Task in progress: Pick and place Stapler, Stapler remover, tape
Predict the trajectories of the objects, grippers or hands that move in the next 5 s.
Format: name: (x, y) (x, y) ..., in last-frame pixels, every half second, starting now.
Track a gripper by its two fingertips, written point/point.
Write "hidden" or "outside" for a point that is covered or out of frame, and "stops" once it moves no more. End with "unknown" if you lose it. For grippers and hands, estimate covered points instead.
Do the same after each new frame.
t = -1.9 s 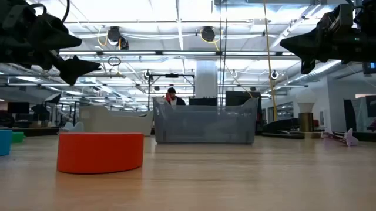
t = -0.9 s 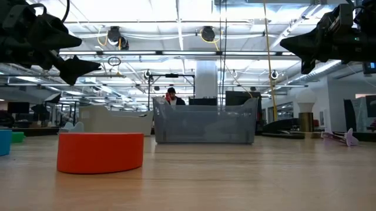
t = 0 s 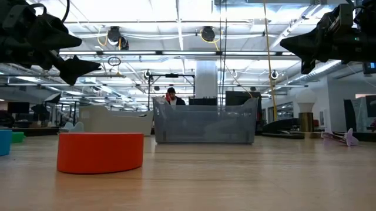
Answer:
robot's right gripper: (280, 57)/(280, 58) (281, 45)/(281, 46) (285, 29)/(285, 31) (283, 26)/(283, 27) (264, 62)/(265, 63) (278, 91)/(284, 90) (283, 109)/(294, 107) (285, 120)/(299, 117) (284, 128)/(297, 126) (283, 129)/(294, 128) (291, 133)/(298, 133)

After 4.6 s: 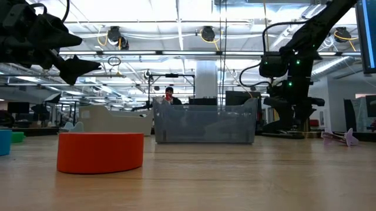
black stapler: (282, 129) (282, 129) (282, 129) (282, 129) (283, 127) (290, 115) (285, 107) (272, 99) (254, 88) (249, 83) (247, 81)
robot's left gripper: (100, 65)/(83, 42) (100, 65)/(83, 42) (100, 65)/(83, 42) (100, 65)/(83, 42) (100, 65)/(83, 42) (105, 54)/(98, 29) (102, 51)/(103, 28) (142, 34)/(149, 18) (196, 29)/(207, 21) (221, 43)/(231, 39) (225, 51)/(234, 49)
robot's right gripper: (286, 132)/(296, 131) (291, 133)/(298, 133) (280, 131)/(293, 131) (293, 134)/(299, 133) (298, 132)/(304, 131) (311, 117)/(316, 118) (304, 110)/(308, 112) (286, 103)/(288, 105) (272, 94)/(273, 97) (268, 91)/(268, 94) (268, 91)/(268, 93)

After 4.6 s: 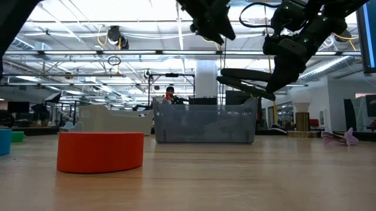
black stapler: (248, 82) (246, 81) (244, 79) (243, 78) (242, 77) (241, 75) (241, 75) (242, 75) (242, 75) (217, 73) (167, 46)
robot's left gripper: (224, 41)/(235, 38) (224, 51)/(234, 50) (233, 64)/(241, 63) (233, 69)/(242, 66) (229, 71)/(238, 69) (230, 68)/(239, 68) (233, 68)/(242, 66) (235, 70)/(237, 68) (234, 71)/(236, 68) (210, 71)/(213, 71) (148, 43)/(154, 41)
robot's right gripper: (268, 91)/(268, 94) (267, 90)/(267, 92) (266, 88)/(265, 91) (265, 84)/(264, 87) (264, 83)/(263, 87) (264, 84)/(263, 87) (264, 84)/(263, 87) (264, 83)/(263, 86) (266, 81)/(264, 86) (274, 72)/(269, 81) (274, 70)/(270, 76)

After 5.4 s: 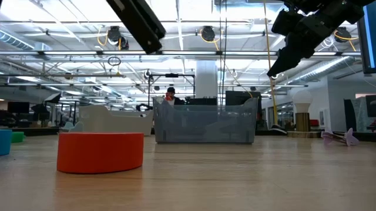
robot's left gripper: (119, 8)/(130, 2) outside outside outside outside outside outside outside outside outside outside

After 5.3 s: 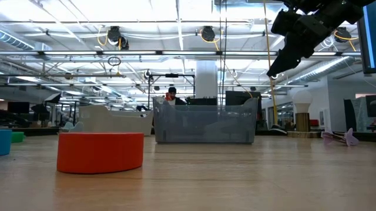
robot's left gripper: outside (62, 7)/(62, 7) (154, 31)/(154, 31) (194, 39)/(195, 38) (203, 65)/(208, 65) (218, 84)/(223, 84) (223, 104)/(227, 105) (219, 109)/(223, 110) (215, 110)/(220, 107) (207, 99)/(212, 94) (194, 94)/(198, 89)
robot's right gripper: (272, 69)/(269, 75) (271, 69)/(268, 75) (265, 72)/(263, 72) (263, 71)/(263, 72) (263, 71)/(263, 73) (263, 72)/(265, 74) (262, 71)/(265, 74) (262, 71)/(264, 74) (262, 70)/(265, 74) (248, 81)/(252, 83) (233, 98)/(237, 98)

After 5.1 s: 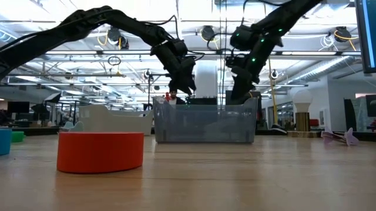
pale translucent tape roll: (221, 129) (221, 129) (221, 129) (221, 129) (221, 129) (221, 129) (222, 129) (223, 129) (223, 129) (223, 115) (223, 81)
robot's left gripper: (192, 93)/(195, 89) (188, 92)/(191, 88) (188, 92)/(192, 88) (188, 91)/(192, 88) (188, 91)/(192, 88) (189, 91)/(192, 88) (190, 91)/(194, 87) (195, 89)/(198, 85) (194, 89)/(198, 85) (193, 90)/(196, 86) (188, 77)/(190, 76)
robot's right gripper: (232, 101)/(236, 101) (236, 112)/(236, 111) (233, 118)/(233, 117) (233, 123)/(233, 122) (233, 123)/(233, 123) (233, 123)/(233, 123) (234, 122)/(233, 119) (235, 121)/(231, 118) (235, 132)/(232, 129) (236, 126)/(234, 124) (234, 85)/(232, 82)

